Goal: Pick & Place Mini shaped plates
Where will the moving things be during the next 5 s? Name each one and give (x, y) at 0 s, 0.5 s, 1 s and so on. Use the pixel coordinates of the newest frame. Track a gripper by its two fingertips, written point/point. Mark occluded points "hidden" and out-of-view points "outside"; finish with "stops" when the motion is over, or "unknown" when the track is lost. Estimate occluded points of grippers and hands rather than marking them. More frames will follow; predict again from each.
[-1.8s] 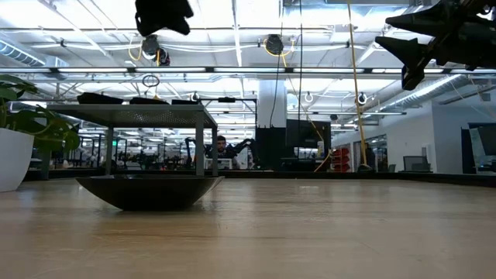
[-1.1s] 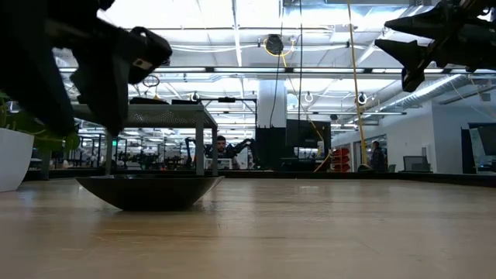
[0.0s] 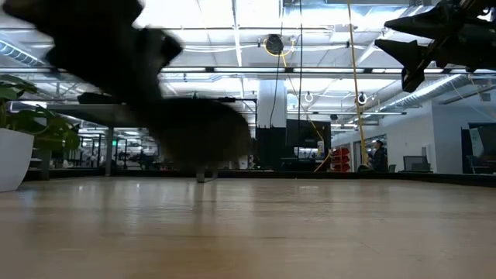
small black plate: (196, 133) (208, 9) (187, 43) (153, 84) (149, 93) (150, 94) (151, 96) (149, 97) (149, 98) hidden hidden
robot's left gripper: (164, 137)/(163, 137) outside (197, 40)/(198, 40) (159, 82)/(159, 82) (156, 92)/(157, 92) (156, 94)/(157, 94) (153, 96)/(153, 96) (152, 96)/(153, 96) (151, 94)/(155, 96) (160, 60)/(165, 61) (140, 6)/(140, 1)

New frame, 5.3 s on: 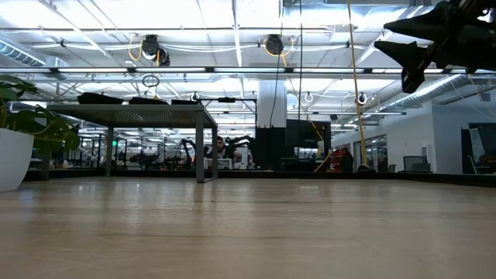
robot's left gripper: outside outside (120, 9)/outside (119, 20)/(115, 7) (125, 31)/(121, 18) (128, 41)/(124, 28) (131, 52)/(127, 41) stops

